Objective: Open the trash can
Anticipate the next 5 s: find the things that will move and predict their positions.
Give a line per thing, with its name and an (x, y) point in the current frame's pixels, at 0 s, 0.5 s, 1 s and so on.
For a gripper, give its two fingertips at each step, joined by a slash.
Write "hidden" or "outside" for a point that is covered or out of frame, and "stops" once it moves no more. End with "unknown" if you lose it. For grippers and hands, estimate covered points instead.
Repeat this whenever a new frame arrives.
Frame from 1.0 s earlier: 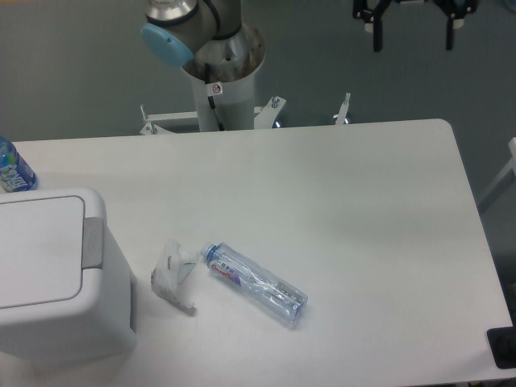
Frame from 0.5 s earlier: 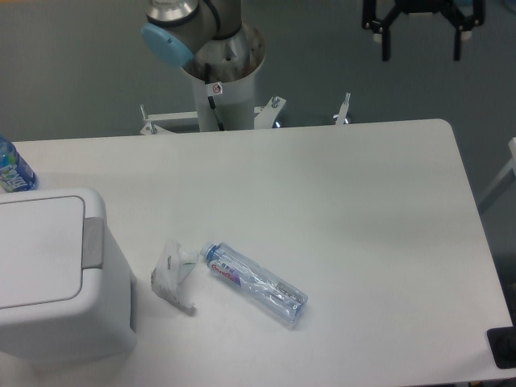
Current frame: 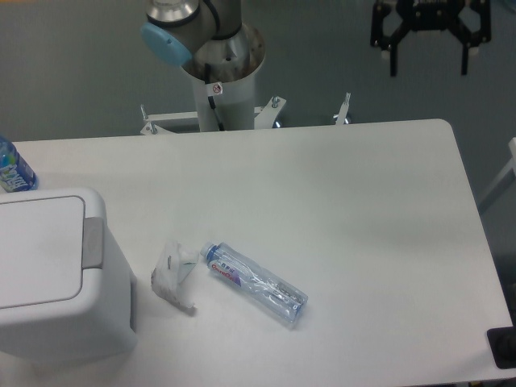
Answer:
gripper: (468, 68)/(402, 71) (425, 118)/(362, 128) (317, 194)/(255, 204) (213, 225)/(147, 232) (168, 227)/(102, 233) (158, 231)/(92, 236) (159, 233)/(93, 238) (161, 236)/(96, 241) (161, 236)/(96, 241) (164, 236)/(100, 241) (166, 237)/(101, 242)

